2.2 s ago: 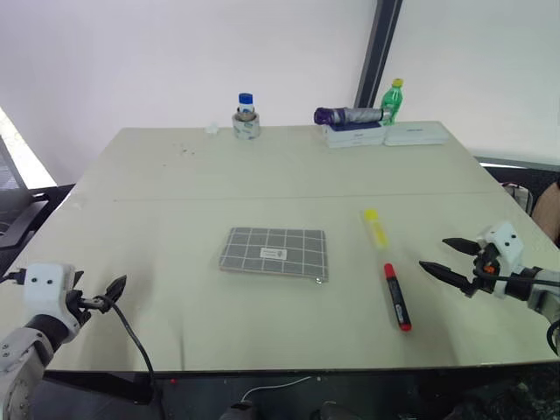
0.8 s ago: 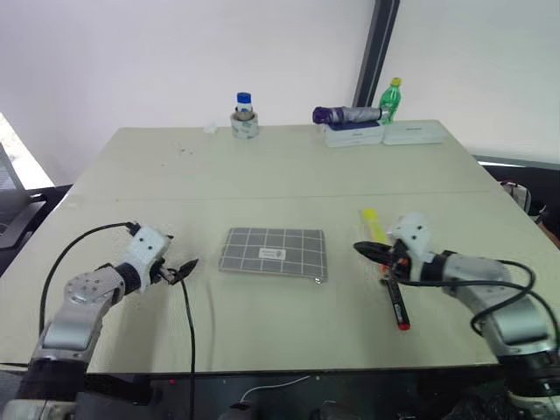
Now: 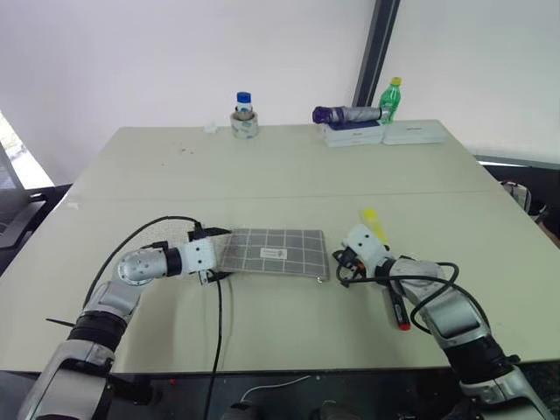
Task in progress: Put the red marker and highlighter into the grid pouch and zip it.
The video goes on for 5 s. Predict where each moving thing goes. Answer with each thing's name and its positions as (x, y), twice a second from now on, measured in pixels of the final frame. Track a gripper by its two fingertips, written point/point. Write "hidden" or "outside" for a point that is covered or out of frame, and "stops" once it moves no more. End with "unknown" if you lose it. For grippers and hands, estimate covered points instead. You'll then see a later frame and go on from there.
gray grid pouch: (275, 253) (274, 256) (273, 248) (271, 234) (269, 223) (271, 225) (280, 224) (292, 222) (304, 220) (286, 215) (273, 212)
left gripper: (232, 232)/(235, 272) (246, 243)/(247, 283) (248, 243)/(251, 270) (244, 238)/(250, 243) (239, 231)/(247, 235) (241, 234)/(250, 238) (251, 235)/(260, 238) (267, 235)/(275, 237) (273, 234)/(280, 237) (256, 226)/(262, 230) (244, 222)/(250, 227)
right gripper: (336, 252)/(333, 255) (332, 251)/(329, 255) (333, 240)/(329, 244) (337, 224)/(332, 227) (342, 204)/(326, 218) (329, 205)/(320, 212) (310, 214)/(305, 218) (287, 227)/(282, 231) (273, 248)/(269, 253) (333, 230)/(320, 240) (377, 219)/(362, 230)

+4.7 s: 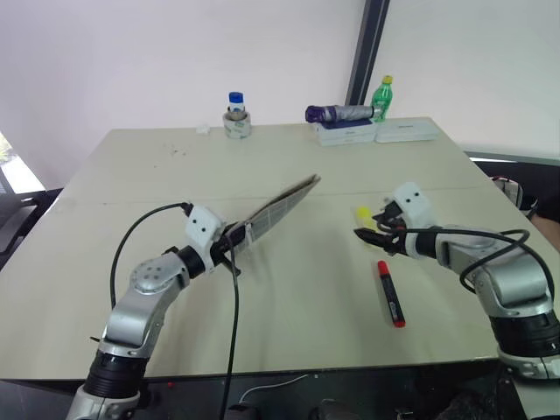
gray grid pouch: (274, 212) (272, 212) (271, 213) (277, 216) (285, 223) (288, 225) (289, 226) (297, 235) (306, 235) (303, 231) (301, 227)
yellow highlighter: (370, 230) (374, 225) (378, 219) (351, 213) (335, 222) (335, 232) (336, 238) (337, 246) (327, 253) hidden hidden
red and black marker: (391, 294) (391, 294) (391, 294) (391, 294) (393, 295) (394, 295) (394, 295) (394, 295) (394, 295) (394, 295) (408, 297)
left gripper: (244, 221)/(250, 227) (245, 222)/(250, 227) (245, 223)/(250, 228) (252, 232)/(256, 237) (257, 238)/(261, 244) (259, 239)/(263, 246) (260, 240)/(263, 247) (271, 248)/(273, 253) (289, 256)/(288, 263) (277, 246)/(280, 252) (273, 239)/(277, 244)
right gripper: (372, 217)/(353, 230) (381, 220)/(367, 231) (389, 223)/(381, 231) (367, 215)/(358, 228) (351, 224)/(341, 237) (350, 232)/(340, 246) (352, 239)/(343, 252) (348, 243)/(341, 257) (328, 247)/(322, 261) (356, 225)/(345, 249) (403, 274)/(386, 293)

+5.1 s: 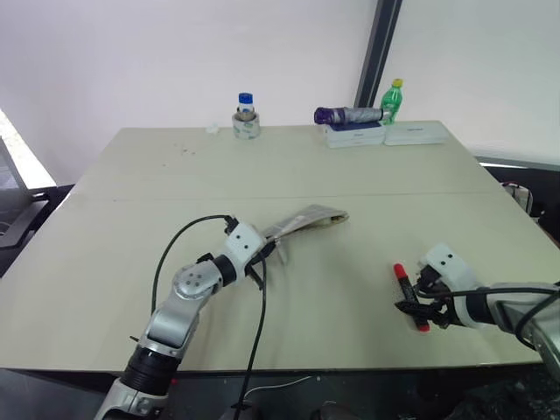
gray grid pouch: (300, 226) (304, 227) (311, 231) (318, 234) (324, 239) (328, 232) (323, 226) (320, 221) (320, 215) (322, 212) (312, 220)
red and black marker: (411, 297) (403, 283) (381, 253) (367, 243) (348, 249) (331, 236) (320, 224) (319, 218) hidden hidden hidden
left gripper: (273, 238)/(277, 243) (276, 240)/(280, 244) (282, 243)/(285, 248) (288, 247)/(291, 253) (297, 253)/(299, 259) (297, 244)/(301, 251) (289, 233)/(295, 239) (287, 227)/(293, 232) (290, 223)/(297, 227) (293, 219)/(301, 222) (279, 221)/(288, 226)
right gripper: (413, 287)/(395, 304) (405, 279)/(398, 287) (379, 248)/(374, 255) (357, 238)/(354, 242) (341, 246)/(340, 251) (347, 221)/(342, 258) (367, 206)/(358, 236) (363, 209)/(353, 224) (329, 216)/(322, 226) (304, 223)/(299, 228) (345, 204)/(341, 208)

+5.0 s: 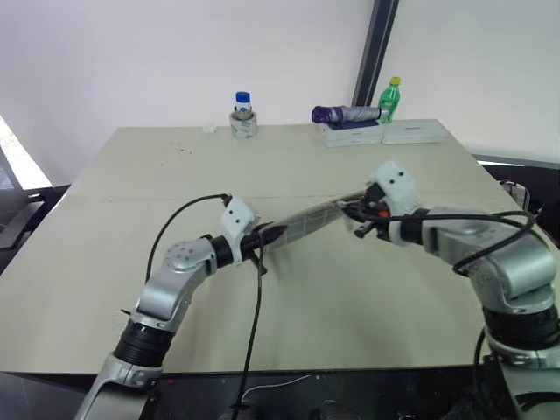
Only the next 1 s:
gray grid pouch: (312, 220) (297, 224) (289, 242)
left gripper: (279, 221)/(288, 226) (266, 228)/(272, 232) (221, 244)/(236, 261)
right gripper: (345, 204)/(341, 208) (361, 207)/(357, 211) (388, 220)/(373, 239)

